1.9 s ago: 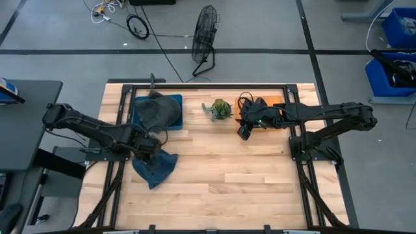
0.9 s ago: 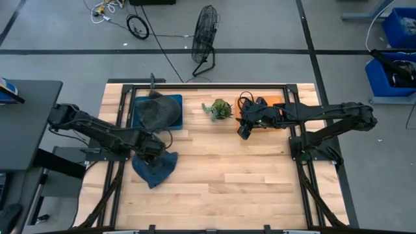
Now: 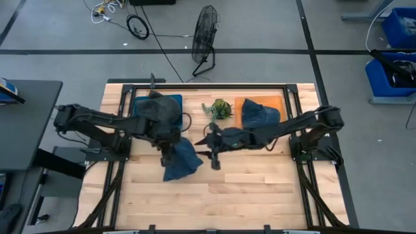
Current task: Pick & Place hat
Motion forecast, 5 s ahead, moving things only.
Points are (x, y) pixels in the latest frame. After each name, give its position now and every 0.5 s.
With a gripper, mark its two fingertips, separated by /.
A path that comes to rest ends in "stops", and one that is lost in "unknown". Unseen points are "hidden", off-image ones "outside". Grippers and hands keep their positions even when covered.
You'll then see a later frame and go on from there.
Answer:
blue fabric hat: (181, 160) (187, 158) (189, 158) (190, 159) (191, 160) (190, 160) (214, 156) (229, 140) (243, 125) (258, 109) (263, 109)
robot's left gripper: (175, 151)/(175, 151) (182, 148)/(182, 148) (184, 148)/(184, 148) (185, 148)/(185, 149) (186, 149)/(186, 149) (188, 146)/(188, 149) stops
robot's right gripper: (195, 151)/(195, 144) (189, 155)/(189, 148) (190, 151)/(190, 144) (190, 150)/(191, 144) (192, 151)/(193, 144) (194, 152)/(194, 152) (221, 151)/(221, 151) (258, 121)/(258, 121) (278, 113)/(278, 113) (266, 111)/(266, 111) (266, 112)/(271, 111)

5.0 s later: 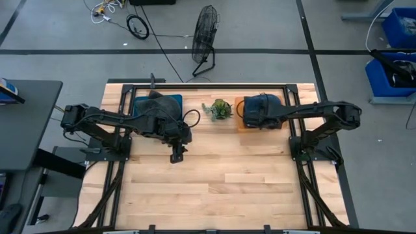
robot's left gripper: (187, 144)/(188, 150) (181, 134)/(182, 140) (144, 115)/(146, 121) (136, 113)/(137, 119) (146, 116)/(147, 123) (158, 123)/(159, 130) (162, 127)/(162, 133) stops
robot's right gripper: (266, 112)/(271, 111) (250, 105)/(257, 101) (252, 129)/(253, 122) (260, 141)/(259, 135) (266, 142)/(265, 136) (263, 146)/(262, 140) stops

